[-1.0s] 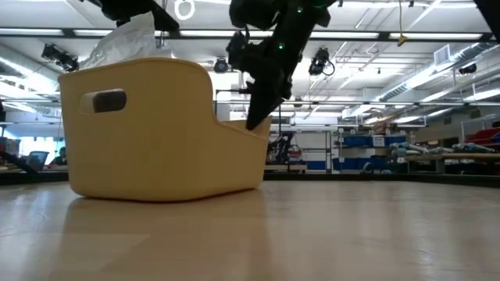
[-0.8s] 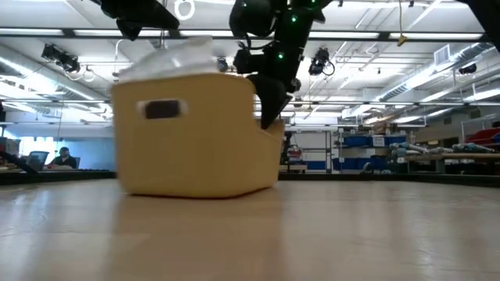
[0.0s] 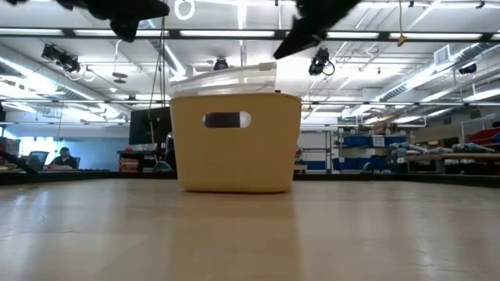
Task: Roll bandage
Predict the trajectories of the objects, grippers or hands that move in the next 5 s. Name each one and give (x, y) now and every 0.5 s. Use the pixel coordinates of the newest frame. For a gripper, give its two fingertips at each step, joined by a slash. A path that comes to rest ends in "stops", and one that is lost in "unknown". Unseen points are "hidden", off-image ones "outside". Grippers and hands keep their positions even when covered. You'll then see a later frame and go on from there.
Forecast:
robot's left gripper: (169, 10)/(169, 10) (164, 51)/(164, 50) (136, 58)/(136, 58) (127, 70)/(127, 70) (129, 79)/(129, 79) (129, 80)/(129, 79) (129, 81)/(129, 80) (129, 81)/(129, 81) (131, 68)/(131, 67) (131, 57)/(131, 57) (131, 56)/(131, 56)
robot's right gripper: (276, 58)/(276, 58) (324, 57)/(324, 57) (373, 54)/(373, 54) (385, 47)/(385, 47) (396, 39)/(396, 39) (387, 71)/(387, 71) (385, 94)/(385, 95) stops

